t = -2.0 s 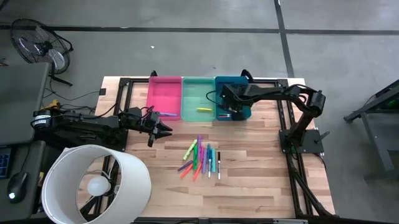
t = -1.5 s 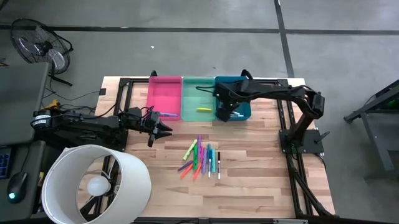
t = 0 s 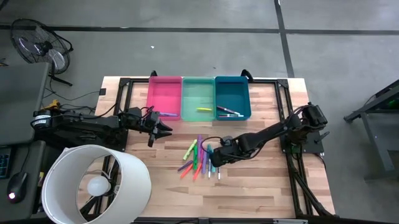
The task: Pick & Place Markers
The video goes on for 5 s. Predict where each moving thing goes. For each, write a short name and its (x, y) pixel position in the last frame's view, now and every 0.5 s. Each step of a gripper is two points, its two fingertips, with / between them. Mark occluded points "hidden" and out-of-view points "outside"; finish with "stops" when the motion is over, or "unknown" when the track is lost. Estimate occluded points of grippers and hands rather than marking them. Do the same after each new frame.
white pen with black cap: (219, 166) (219, 166) (219, 166) (219, 166) (219, 166) (220, 166) (221, 166) (223, 166) (223, 166) (229, 149) (236, 128)
robot's right gripper: (220, 162)/(226, 160) (220, 163)/(227, 161) (219, 162)/(225, 161) (217, 164)/(223, 163) (220, 167)/(226, 166) (222, 167)/(228, 166) (224, 167)/(228, 166) (227, 168)/(228, 167) (226, 168)/(227, 167) (229, 162)/(230, 161) (236, 135)/(237, 134)

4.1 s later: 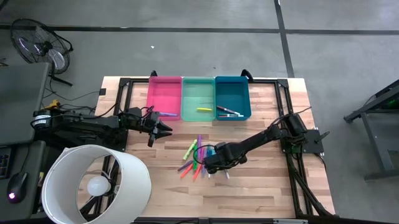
white pen with black cap: (223, 166) (231, 145) (238, 124) (239, 108) (237, 95) (234, 94) (231, 102) (230, 107) (232, 106) (235, 101) hidden
robot's right gripper: (226, 168)/(227, 168) (230, 158)/(230, 158) (237, 127)/(238, 126) (237, 101)/(237, 100) (233, 88)/(233, 88) (231, 96)/(231, 95) (229, 103)/(229, 102) (227, 109)/(227, 108) (229, 110)/(229, 107) (229, 107)/(231, 102) (223, 110)/(228, 107)

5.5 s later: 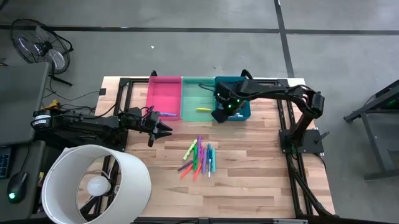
thick turquoise marker: (213, 161) (213, 161) (213, 161) (213, 161) (213, 161) (214, 160) (219, 160) (222, 161) (222, 160) (223, 159) hidden
robot's right gripper: (220, 121)/(224, 118) (220, 135)/(230, 130) (217, 151)/(227, 148) (211, 159)/(221, 157) (211, 162)/(221, 160) (217, 164)/(227, 161) (223, 163)/(231, 158) (223, 160)/(230, 154) (226, 158)/(228, 156) (228, 157)/(230, 156) (225, 144)/(227, 143)

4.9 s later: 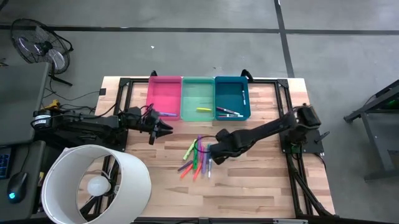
thick turquoise marker: hidden (221, 123) (209, 98) (211, 95) (211, 94) (211, 93) (202, 93) (190, 93) hidden hidden (168, 110)
robot's left gripper: (173, 128)/(173, 132) (185, 118)/(184, 122) (207, 103)/(207, 106) (217, 96)/(218, 100) (220, 96)/(220, 99) (220, 96)/(220, 99) (218, 94)/(219, 96) (196, 94)/(197, 96) (169, 100)/(170, 103) (160, 106)/(160, 109) (159, 104)/(159, 108)
robot's right gripper: (226, 147)/(228, 146) (217, 118)/(218, 117) (209, 100)/(210, 98) (211, 97)/(212, 94) (210, 97)/(211, 94) (210, 97)/(211, 95) (216, 88)/(220, 78) (238, 84)/(244, 75) (242, 86)/(248, 76) stops

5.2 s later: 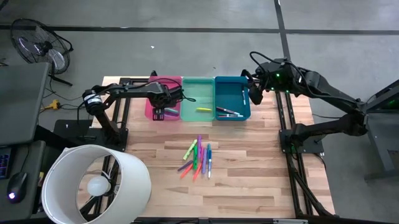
robot's left gripper: (158, 100)/(158, 107) (158, 100)/(159, 106) (173, 104)/(175, 110) (179, 123)/(183, 128) (184, 134)/(189, 138) (187, 145)/(192, 149) (187, 148)/(191, 152) (186, 148)/(190, 152) (186, 150)/(190, 154) (186, 150)/(190, 155) (185, 154)/(188, 159)
robot's right gripper: (244, 85)/(250, 77) (244, 85)/(251, 77) (247, 90)/(253, 81) (247, 92)/(252, 83) (249, 96)/(254, 88) (253, 98)/(258, 89) stops

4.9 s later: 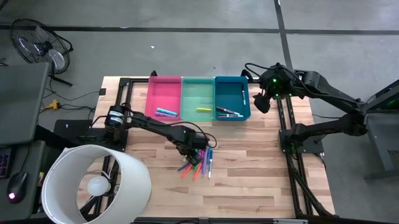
light green marker: (190, 151) (190, 151) (189, 151) hidden hidden hidden hidden (162, 103) (160, 104) (161, 104) (163, 102)
robot's left gripper: (185, 154)/(189, 159) (185, 156)/(186, 158) (185, 155)/(186, 157) (184, 146)/(185, 148) (180, 131)/(181, 133) (179, 115)/(181, 116) (165, 107)/(167, 109) (159, 104)/(160, 105) (157, 107)/(158, 108) (159, 106)/(159, 108) (163, 105)/(163, 107)
robot's right gripper: (253, 97)/(258, 89) (253, 97)/(259, 88) (253, 97)/(259, 88) (253, 96)/(259, 88) (254, 97)/(260, 88) (255, 97)/(261, 89) (259, 95)/(265, 87) (267, 95)/(274, 86) (263, 111)/(266, 103) (260, 118)/(262, 111) (260, 115)/(263, 109)

